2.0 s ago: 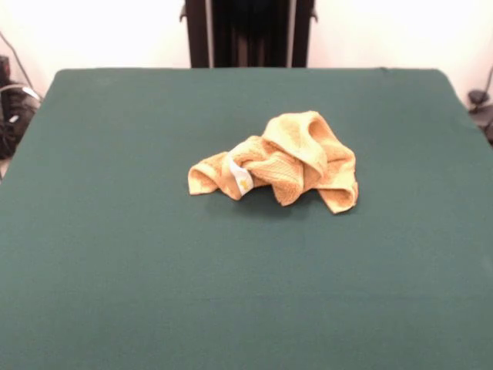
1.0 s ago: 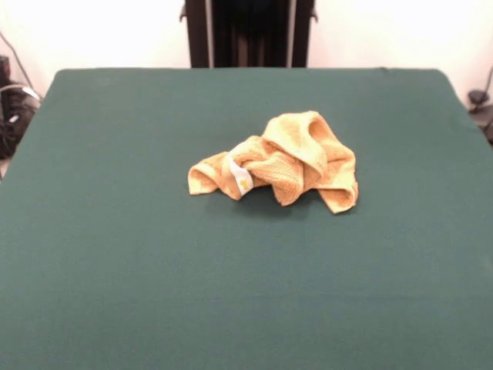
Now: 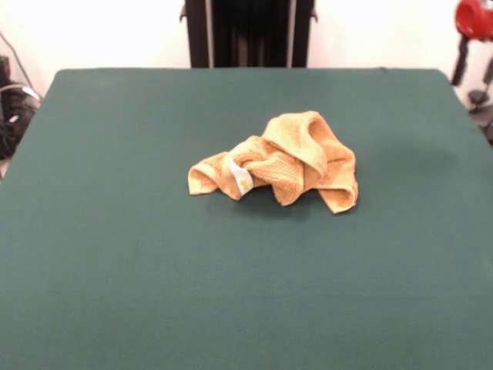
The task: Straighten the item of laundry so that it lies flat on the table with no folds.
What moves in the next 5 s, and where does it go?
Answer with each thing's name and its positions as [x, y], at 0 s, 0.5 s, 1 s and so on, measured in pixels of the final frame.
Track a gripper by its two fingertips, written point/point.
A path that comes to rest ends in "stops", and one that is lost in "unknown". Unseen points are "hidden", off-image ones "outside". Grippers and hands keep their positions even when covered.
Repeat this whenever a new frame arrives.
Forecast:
gripper: [487, 84]/[463, 87] outside/[480, 113] outside/[468, 99] [455, 92]/[420, 91] [437, 103]/[404, 101] [408, 121]/[377, 118] [383, 138]/[352, 135] [384, 141]/[353, 138] [385, 141]/[354, 138] [384, 150]/[354, 148] [378, 164]/[349, 163]

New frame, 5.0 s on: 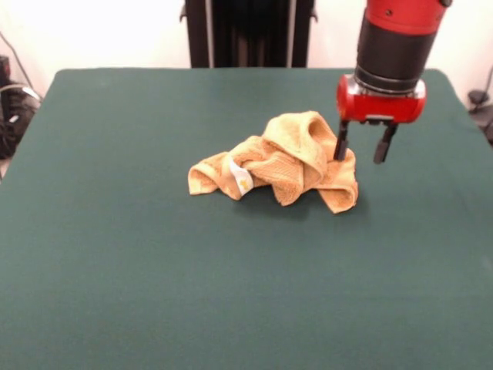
gripper: [378, 166]/[349, 164] [382, 168]/[352, 166] [368, 170]/[338, 168] [343, 172]/[313, 170] [334, 179]/[305, 177] [310, 187]/[282, 185] [302, 192]/[274, 190] [304, 192]/[276, 190] [317, 183]/[288, 182] [323, 161]/[294, 160] [319, 161]/[290, 159]

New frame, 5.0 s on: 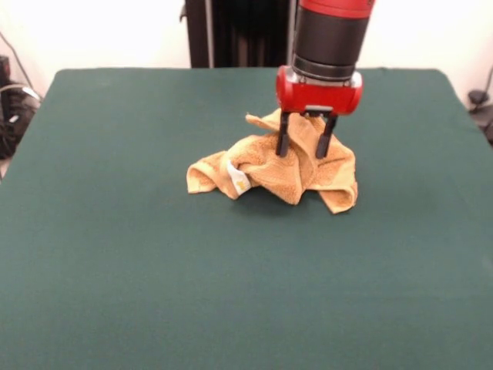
orange towel: [280, 160] [279, 160] [279, 160] [279, 160] [279, 160] [280, 156] [282, 152] [280, 149] stops
gripper: [320, 161]/[291, 159] [317, 161]/[289, 160] [317, 160]/[289, 158] [318, 160]/[290, 158] [318, 159]/[290, 158] [317, 154]/[290, 153] [314, 143]/[288, 142] [314, 141]/[288, 140] [312, 141]/[286, 140] [306, 142]/[280, 140] [307, 142]/[280, 140]

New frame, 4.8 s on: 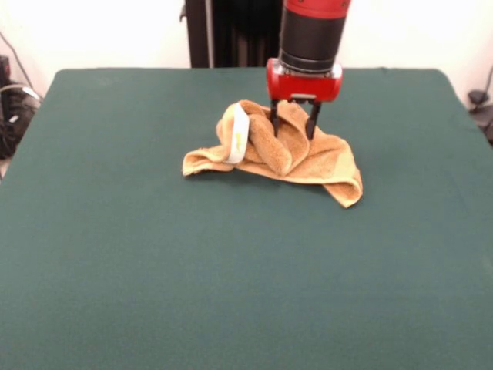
orange towel: [277, 149] [277, 149] [277, 147] [277, 146] [273, 143] [265, 136] [255, 126] [249, 120] [248, 116] stops
gripper: [307, 142]/[280, 140] [307, 142]/[280, 141] [294, 141]/[293, 141] [293, 141]/[293, 141] [290, 140]/[290, 140] [266, 123]/[266, 123] [257, 104]/[257, 104] [252, 88]/[252, 88] [255, 81]/[255, 81] [271, 81]/[271, 81] [275, 82]/[275, 82]

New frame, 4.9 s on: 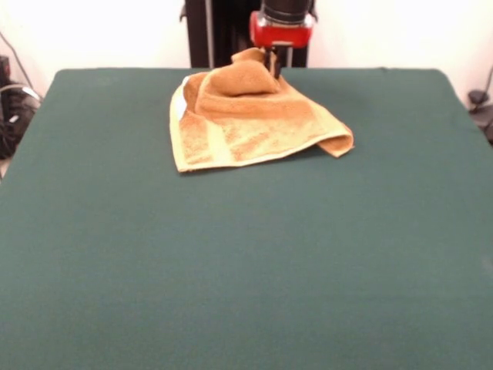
orange towel: [251, 115] [252, 115] [251, 114] [251, 114] [252, 113] [252, 113] [252, 111] [253, 107] [254, 103] stops
gripper: [272, 82]/[272, 82] [280, 83]/[280, 83] [272, 81]/[272, 81] [277, 79]/[277, 79] [278, 79]/[278, 79] [278, 79]/[278, 79] [280, 75]/[280, 75] [283, 71]/[283, 71] [285, 68]/[285, 68] stops

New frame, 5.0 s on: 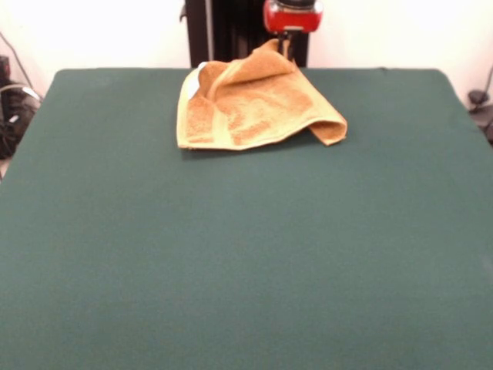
gripper: [285, 65]/[285, 65] [286, 63]/[286, 63] [286, 62]/[286, 62] [296, 62]/[276, 62] [296, 62]/[276, 62] [296, 55]/[275, 54] [285, 18]/[263, 15] [284, 10]/[260, 7] [284, 36]/[258, 33] [288, 46]/[261, 44] [289, 55]/[262, 54]

